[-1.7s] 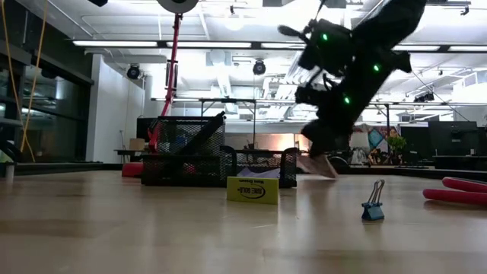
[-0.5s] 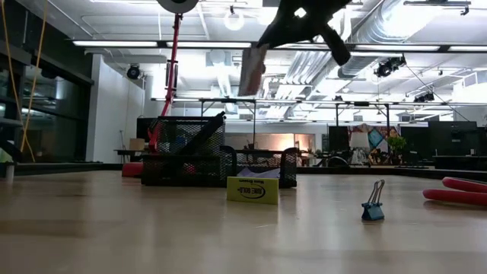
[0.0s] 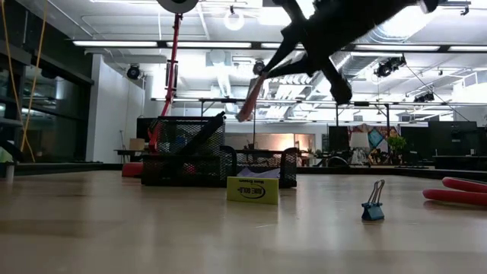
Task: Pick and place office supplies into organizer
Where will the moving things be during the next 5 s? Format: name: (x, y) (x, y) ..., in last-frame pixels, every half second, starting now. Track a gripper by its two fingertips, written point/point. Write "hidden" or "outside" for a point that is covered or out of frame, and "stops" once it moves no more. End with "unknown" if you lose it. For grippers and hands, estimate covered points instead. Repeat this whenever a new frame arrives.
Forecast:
pink sticky note pack: (252, 97) (248, 109) (245, 120) (247, 134) (264, 166) (259, 176) stops
yellow staple box: (253, 190) (253, 190) (253, 190) (253, 190) (253, 190) (253, 190) (253, 190) (253, 190) (253, 190) (253, 190) (244, 181)
robot's left gripper: outside outside outside outside outside outside outside (255, 107)/(237, 102) (257, 156)/(245, 155) (249, 170)/(239, 171) (238, 181)/(236, 182)
robot's right gripper: (261, 76)/(261, 76) (268, 95)/(268, 95) (251, 105)/(251, 105) (252, 115)/(255, 121) (266, 96)/(276, 110) (313, 38)/(318, 51) (330, 44)/(334, 72) (366, 11)/(368, 37) outside/(377, 12) outside/(372, 8) outside/(371, 8)

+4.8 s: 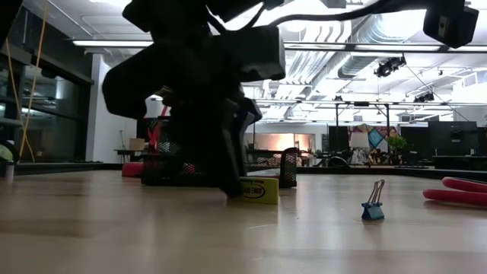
yellow staple box: (253, 190) (232, 167) (211, 143) (199, 129) hidden hidden hidden hidden hidden hidden hidden
robot's left gripper: (242, 179)/(236, 181) (231, 144)/(231, 145) (196, 121)/(196, 121) (181, 122)/(181, 122) (181, 122)/(176, 122) (219, 36)/(211, 27) outside outside outside outside outside
robot's right gripper: outside/(371, 8) outside/(371, 9) outside/(370, 9) outside/(370, 10) outside/(369, 5) outside/(390, 7) (413, 21)/(383, 71) (398, 163)/(358, 165) (391, 167)/(354, 169) (392, 197)/(353, 192) (376, 204)/(350, 200)

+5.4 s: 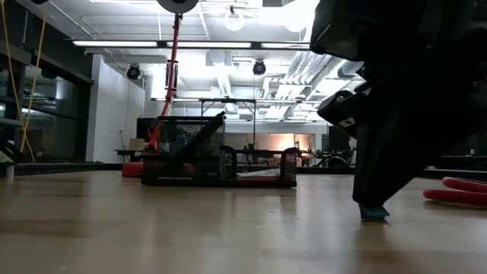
blue binder clip: (373, 203) (259, 139) (199, 124) (181, 137) hidden hidden hidden hidden hidden hidden hidden
red-handled scissors: (466, 193) (466, 193) (466, 193) (466, 193) (466, 193) (466, 193) (466, 193) (466, 193) (466, 193) (464, 193) (432, 126)
robot's right gripper: (367, 206)/(366, 206) (254, 139)/(254, 139) (198, 120)/(198, 120) (177, 136)/(180, 136) (212, 117)/(216, 121) (389, 103)/(403, 111) (478, 165)/outside (459, 181)/outside (453, 206)/(485, 207) (461, 204)/(468, 204) (396, 123)/(396, 123)

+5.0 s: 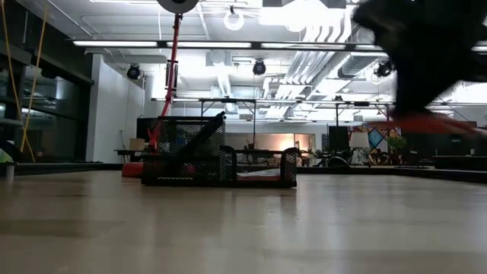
red-handled scissors: (432, 126) (273, 72) (228, 58) (196, 61) (184, 86) (175, 98) (168, 101) (161, 104) (166, 117) stops
robot's left gripper: outside outside outside outside outside outside outside outside outside outside (120, 2)/outside
robot's right gripper: (396, 123)/(396, 123) (273, 56)/(273, 57) (224, 45)/(224, 46) (196, 37)/(196, 38) (182, 67)/(183, 68) (178, 87)/(184, 91) (180, 85)/(194, 92) (183, 75)/(195, 85) (209, 74)/(216, 85) (225, 98)/(227, 108) (211, 119)/(212, 128)

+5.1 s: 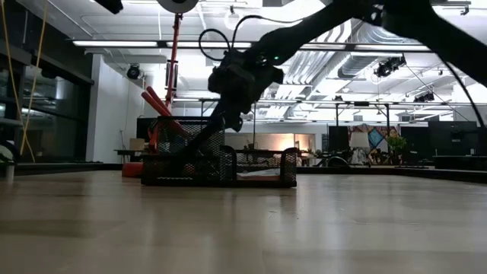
robot's left gripper: (117, 2)/outside outside outside outside outside outside outside stops
robot's right gripper: (210, 122)/(210, 130) (209, 150)/(208, 154) (197, 164)/(198, 166) (197, 152)/(199, 157) (201, 148)/(201, 151) (219, 155)/(218, 157) (239, 120)/(238, 126) (246, 138)/(244, 142) (245, 153)/(244, 157) (246, 156)/(246, 157) (257, 158)/(256, 158)

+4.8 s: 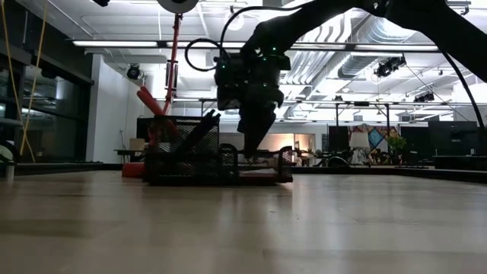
pink sticky note pack: (258, 173) (272, 167) (289, 171) (319, 162) (324, 168) (328, 174) stops
red-handled scissors: (162, 116) (185, 122) (208, 126) (237, 129) (244, 129) (250, 129) stops
black mesh desk organizer: (213, 155) (231, 154) (254, 157) (280, 154) (288, 157) (294, 159) stops
black marker: (193, 140) (212, 140) (238, 142) (264, 141) (270, 142) (275, 144) stops
robot's left gripper: outside outside outside outside outside outside (124, 30)/(128, 27) (139, 102)/(156, 98) (148, 150)/(168, 153) (145, 164)/(163, 166) (153, 169)/(170, 171)
robot's right gripper: (249, 157)/(249, 157) (267, 158)/(267, 158) (285, 156)/(285, 156) (308, 150)/(308, 150) (318, 156)/(318, 156) (319, 153)/(317, 154) (300, 89)/(300, 90) (306, 45)/(305, 48) (313, 40)/(312, 42) stops

